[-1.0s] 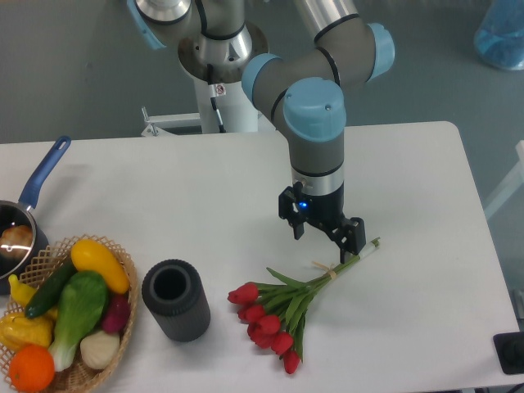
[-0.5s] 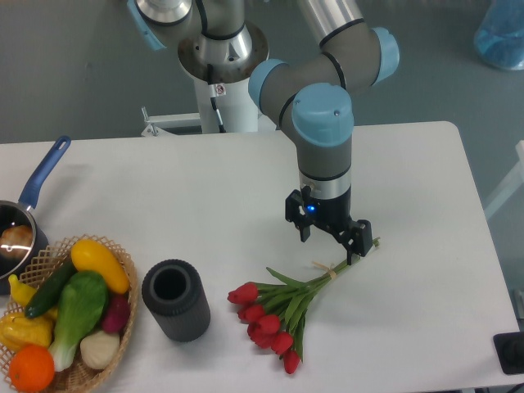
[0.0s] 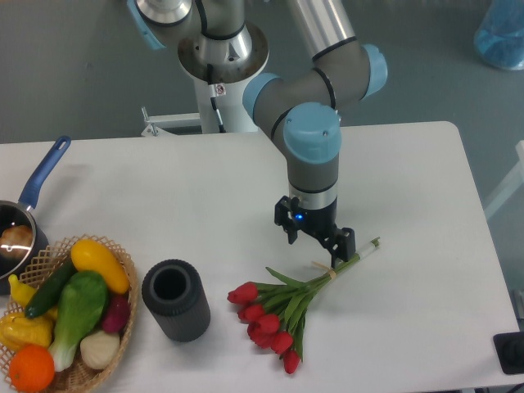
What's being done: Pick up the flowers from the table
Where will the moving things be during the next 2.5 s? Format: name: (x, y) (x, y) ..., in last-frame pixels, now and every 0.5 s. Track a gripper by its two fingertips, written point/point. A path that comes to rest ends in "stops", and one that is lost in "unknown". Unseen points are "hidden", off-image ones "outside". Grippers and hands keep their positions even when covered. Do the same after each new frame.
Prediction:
bouquet of red tulips: (292, 305) (292, 305) (292, 305) (292, 305) (296, 309) (303, 301)
gripper: (335, 262)/(295, 240) (318, 272)/(281, 249) (311, 290)/(276, 265) (310, 310)/(276, 285) (307, 317)/(283, 298) (301, 301)/(299, 300)

